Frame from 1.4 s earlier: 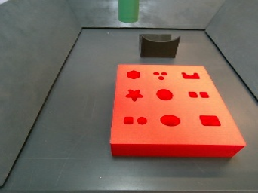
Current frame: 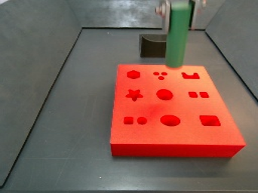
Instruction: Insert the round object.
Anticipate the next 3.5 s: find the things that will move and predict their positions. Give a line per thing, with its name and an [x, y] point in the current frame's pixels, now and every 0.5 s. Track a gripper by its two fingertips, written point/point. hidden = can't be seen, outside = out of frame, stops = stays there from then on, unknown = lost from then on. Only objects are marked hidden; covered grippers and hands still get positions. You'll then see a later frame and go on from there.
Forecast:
green cylinder: [177, 35] [186, 51] [189, 61] [180, 67] [171, 71] [170, 75] [167, 83] [165, 88]
gripper: [188, 26]/[166, 29] [196, 43]/[175, 45] [201, 57]/[179, 58] [186, 63]/[166, 63] [181, 65]/[162, 66] [180, 69]/[161, 69] [176, 75]/[158, 75] [172, 90]/[154, 89]

